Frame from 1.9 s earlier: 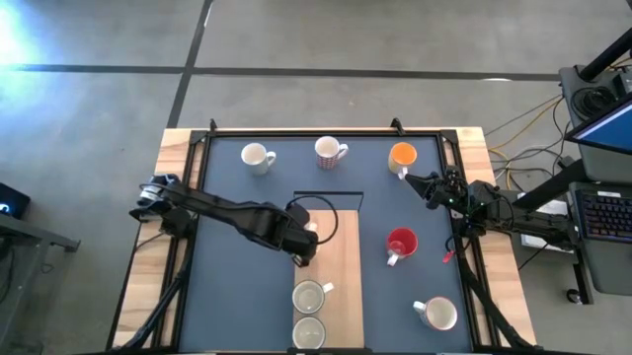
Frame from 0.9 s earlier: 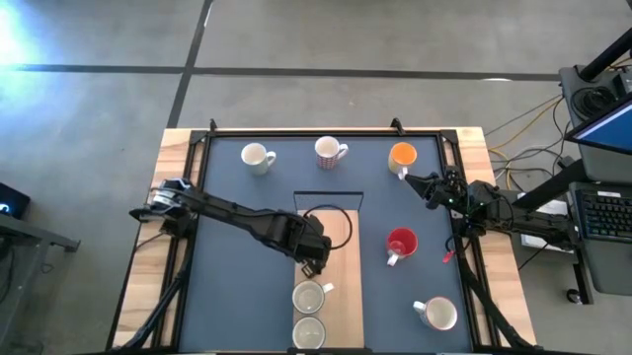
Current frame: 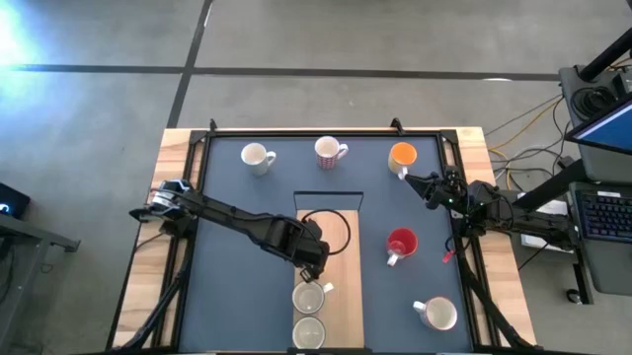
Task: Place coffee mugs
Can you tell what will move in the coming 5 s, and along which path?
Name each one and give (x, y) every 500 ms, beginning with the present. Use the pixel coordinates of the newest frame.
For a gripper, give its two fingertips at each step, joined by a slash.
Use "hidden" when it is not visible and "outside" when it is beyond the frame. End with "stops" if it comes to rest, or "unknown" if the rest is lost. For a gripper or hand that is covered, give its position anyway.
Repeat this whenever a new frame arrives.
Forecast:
robot's left gripper: (303, 252)/(304, 254) (302, 254)/(303, 255) (302, 251)/(304, 253) (300, 248)/(303, 252) (280, 214)/(283, 218) (258, 206)/(261, 209) (264, 210)/(266, 213) (273, 210)/(274, 213) stops
robot's right gripper: (405, 178)/(405, 177) (405, 178)/(405, 177) (405, 178)/(405, 177) (405, 178)/(405, 177) (405, 178)/(405, 177) (405, 178)/(405, 177) (409, 171)/(410, 168) (411, 167)/(412, 166) (413, 164)/(414, 163) (410, 169)/(410, 169) (414, 183)/(416, 183)

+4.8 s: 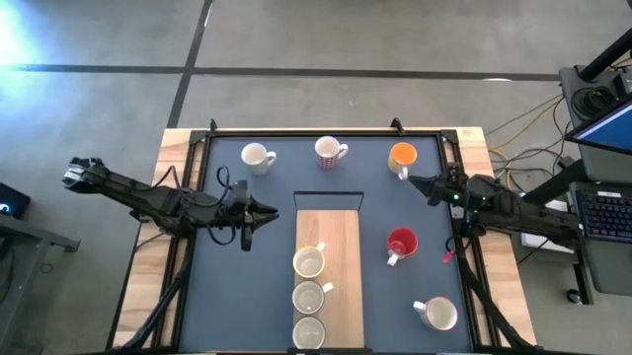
mug with red interior: (401, 244) (401, 244) (401, 244) (401, 244) (401, 244) (388, 253) (375, 263) (364, 276) (356, 295) (349, 314) (348, 313)
robot's left gripper: (278, 211)/(279, 215) (274, 212)/(275, 215) (266, 218)/(267, 220) (262, 215)/(263, 218) (261, 215)/(262, 218) (260, 215)/(261, 218) (260, 215)/(261, 218) (260, 215)/(260, 218) (258, 214)/(259, 217) (255, 215)/(255, 217) (253, 214)/(253, 217)
robot's right gripper: (407, 179)/(408, 178) (412, 195)/(415, 194) (407, 216)/(409, 215) (402, 228)/(404, 226) (399, 231)/(402, 229) (398, 237)/(399, 236) (378, 245)/(378, 245) (362, 262)/(362, 261) (351, 284)/(351, 284) (346, 296)/(346, 296) (347, 296)/(347, 296)

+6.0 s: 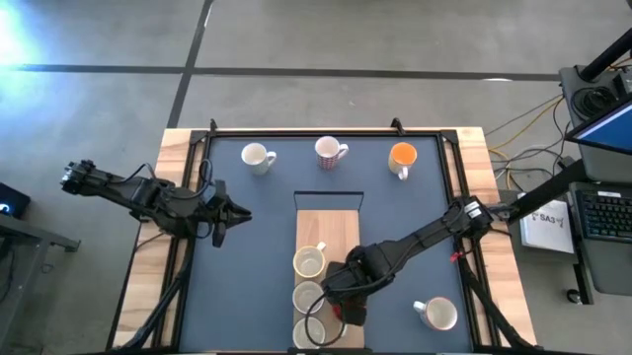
mug with red interior: (347, 312) (349, 308) (352, 314) (353, 320) (353, 324) (353, 329) stops
robot's right gripper: (349, 297)/(351, 292) (352, 294)/(355, 290) (356, 298)/(356, 297) (354, 308)/(354, 308) (352, 314)/(352, 313) (351, 315)/(351, 314) (349, 317)/(349, 314) (347, 321)/(347, 317) (347, 322)/(347, 316) (359, 306)/(359, 300) (386, 291)/(386, 284)

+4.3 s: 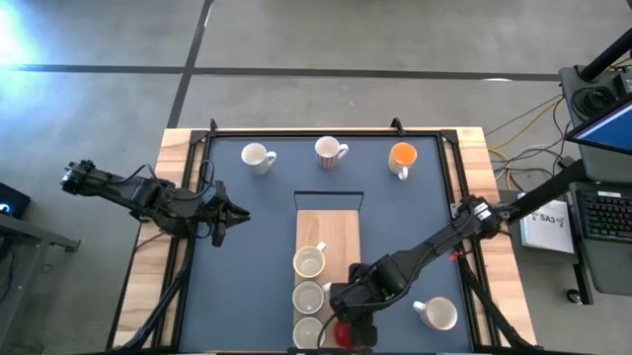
pale pink mug: (437, 313) (437, 313) (437, 313) (437, 313) (437, 313) (433, 317) (412, 301) (391, 283) (388, 272) stops
robot's left gripper: (250, 215)/(250, 218) (250, 215)/(250, 218) (250, 214)/(251, 217) (254, 212)/(255, 214) (263, 218)/(264, 220) (264, 218)/(265, 220) (264, 218)/(265, 220) (264, 218)/(265, 220) (263, 218)/(264, 220) (260, 215)/(261, 218) (260, 213)/(261, 216)
robot's right gripper: (351, 319)/(350, 313) (378, 290)/(378, 285) (408, 298)/(408, 290) (442, 310)/(440, 303) (437, 312)/(434, 305) (430, 316)/(429, 313) (415, 304)/(415, 304) (394, 277)/(394, 276) (385, 265)/(388, 263) (397, 267)/(402, 264) (387, 261)/(387, 254)

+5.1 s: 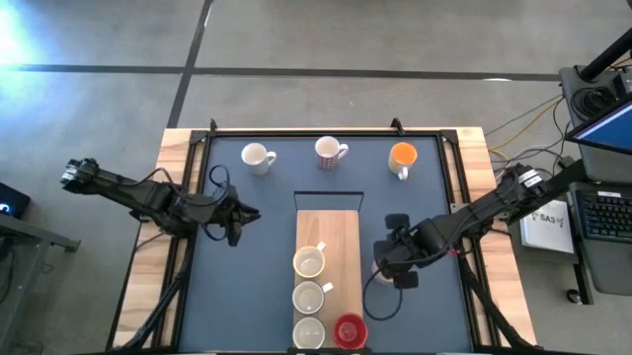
pale pink mug: (388, 269) (385, 270) (381, 271) (373, 273) (363, 277) (359, 285) (355, 293) (350, 298) stops
robot's right gripper: (386, 259)/(385, 252) (380, 262)/(377, 253) (379, 267)/(378, 266) (374, 269)/(374, 269) (365, 272)/(366, 272) (363, 279)/(363, 279) (359, 287)/(359, 287) (356, 289)/(356, 289) stops

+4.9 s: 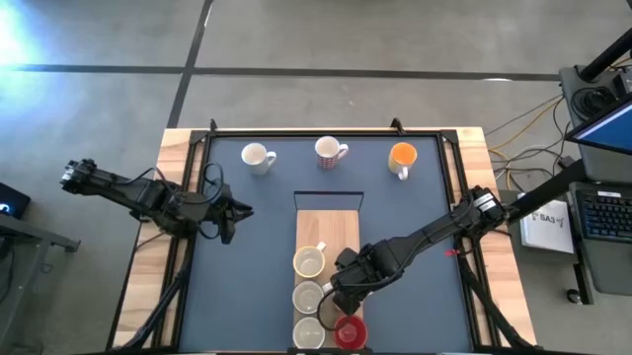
mug with orange interior: (402, 159) (402, 159) hidden hidden (402, 159) (402, 159) (403, 174) (405, 190) (403, 205) (387, 220) (372, 234)
robot's left gripper: (253, 210)/(254, 213) (252, 210)/(253, 212) (253, 199)/(254, 202) (252, 179)/(254, 181) (251, 168)/(253, 169) (251, 167)/(253, 169) (250, 167)/(252, 168) (248, 167)/(250, 168) (246, 171)/(248, 173) stops
robot's right gripper: (352, 292)/(354, 289) (352, 279)/(354, 276) (371, 236)/(373, 233) (390, 175)/(393, 172) (387, 153)/(393, 149) (382, 154)/(389, 152) (390, 162)/(391, 162) (394, 188)/(395, 187) (390, 219)/(390, 219) (373, 247)/(373, 247) (355, 246)/(355, 246)

